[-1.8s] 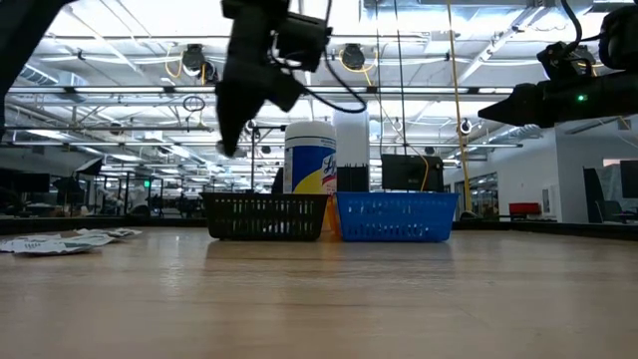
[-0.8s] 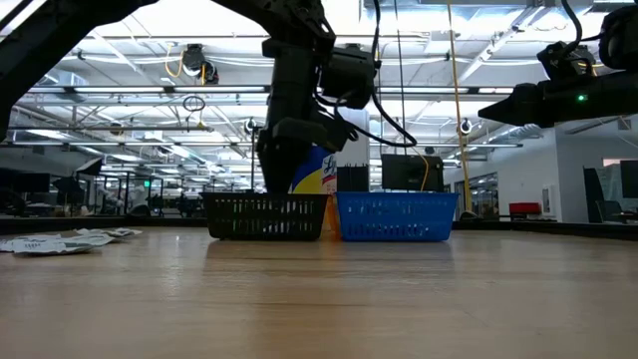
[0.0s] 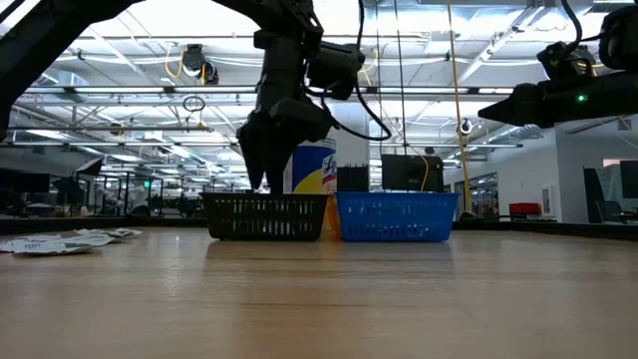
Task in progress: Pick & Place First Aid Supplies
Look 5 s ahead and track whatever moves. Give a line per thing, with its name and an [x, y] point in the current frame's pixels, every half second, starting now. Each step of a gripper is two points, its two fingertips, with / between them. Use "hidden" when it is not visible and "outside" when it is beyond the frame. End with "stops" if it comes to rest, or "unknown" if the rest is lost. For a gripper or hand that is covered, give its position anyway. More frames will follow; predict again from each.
white first aid packet: [110, 233] [110, 233] [110, 233] [110, 233] [111, 232] [133, 216] [169, 190] [205, 165] hidden hidden hidden
robot's left gripper: [251, 187]/[267, 186] [187, 182]/[205, 181] [107, 183]/[122, 184] [107, 226]/[123, 229] [97, 242]/[104, 246] [97, 230]/[98, 231] [82, 180]/[82, 180] [157, 165]/[157, 165] [259, 153]/[259, 152] [270, 198]/[270, 198] [278, 203]/[281, 204]

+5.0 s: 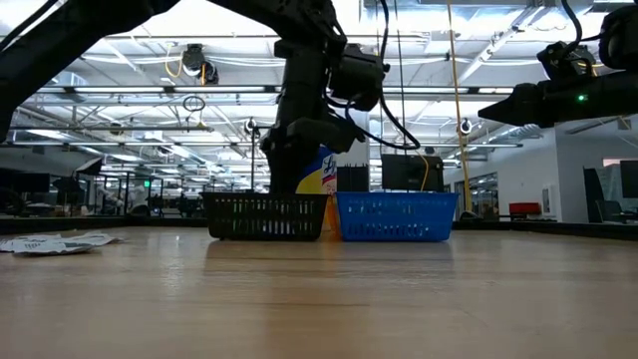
white first aid packet: [88, 240] [88, 240] [88, 240] [88, 240] [88, 240] [85, 231] [80, 209] [74, 186] [77, 156] [156, 145] [251, 151]
robot's left gripper: [278, 203]/[281, 204] [268, 202]/[281, 200] [260, 160]/[279, 156] [191, 162]/[207, 160] [113, 172]/[121, 170] [98, 227]/[106, 228] [76, 247]/[78, 250] [65, 221]/[65, 221] [78, 156]/[78, 155] [155, 158]/[155, 158] [251, 151]/[251, 151]

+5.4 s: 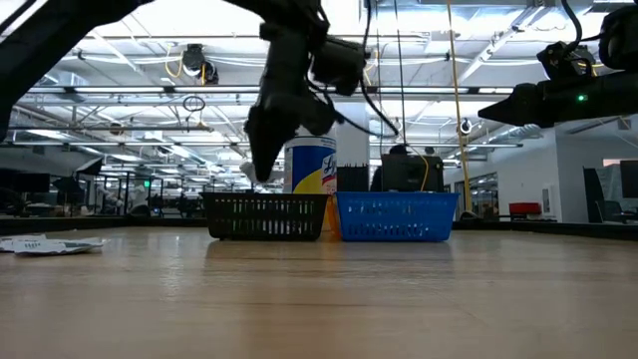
white first aid packet: [57, 247] [57, 247] [57, 247] [57, 247] [57, 247] [57, 247] [57, 247] [53, 246] [48, 220] [54, 162] [183, 169]
robot's left gripper: [257, 180]/[257, 180] [269, 209]/[272, 209] [252, 192]/[273, 194] [247, 174]/[281, 174] [167, 169]/[202, 165] [68, 179]/[96, 176] [49, 229]/[78, 225] [36, 251]/[53, 250] [32, 248]/[33, 248] [48, 170]/[48, 170] [170, 174]/[171, 174]

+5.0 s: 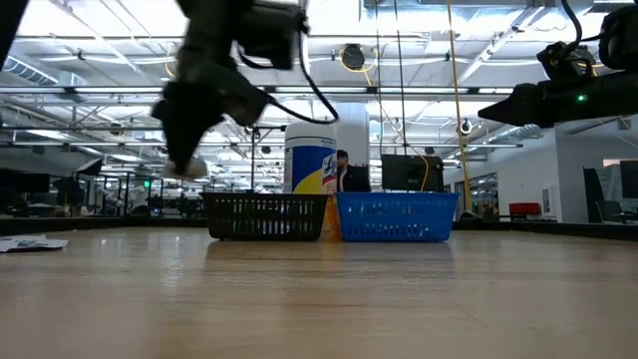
white first aid packet: [183, 169] [251, 177] hidden hidden hidden hidden hidden hidden hidden hidden hidden
white first aid packet: [29, 245] [29, 245] [29, 245] [29, 245] [29, 245] [29, 245] [29, 245] [34, 220] [40, 195] [45, 171] [148, 159]
robot's left gripper: [170, 174]/[171, 174] [241, 183]/[241, 183] [243, 200]/[247, 200] [240, 193]/[263, 194] [191, 175]/[215, 169] [104, 179]/[119, 176] [57, 198]/[64, 194] [9, 249]/[5, 256] [10, 235]/[10, 235] [35, 182]/[35, 182] [134, 165]/[134, 165]

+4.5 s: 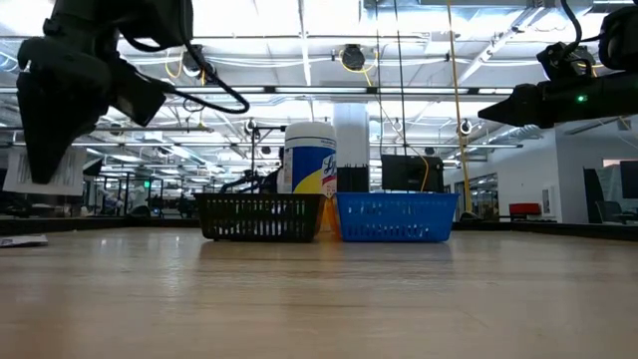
white first aid packet: [45, 171] [148, 159] [230, 151] hidden hidden hidden hidden hidden hidden hidden hidden
white first aid packet: [18, 240] [18, 240] [18, 240] [18, 240] [18, 240] [18, 240] [18, 240] [16, 240] [14, 240] [17, 226] [26, 194]
robot's left gripper: [35, 182]/[35, 182] [134, 165]/[134, 165] [237, 164]/[237, 164] [247, 195]/[247, 195] [241, 192]/[244, 191] [231, 173]/[252, 172] [145, 170]/[162, 169] [43, 183]/[53, 182] outside outside outside

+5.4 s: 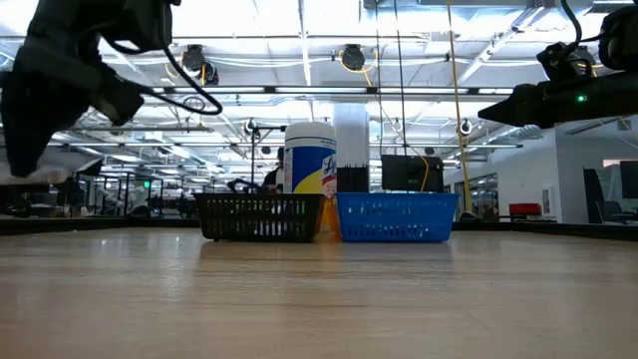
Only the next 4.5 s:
white first aid packet: [33, 168] [141, 152] [239, 160] [256, 177] hidden hidden hidden hidden hidden hidden
robot's left gripper: [12, 178]/[13, 177] [130, 151]/[130, 151] [238, 151]/[238, 151] [253, 193]/[253, 193] [260, 192]/[263, 193] [247, 175]/[277, 172] [203, 165]/[238, 164] [26, 158]/[70, 161] outside outside

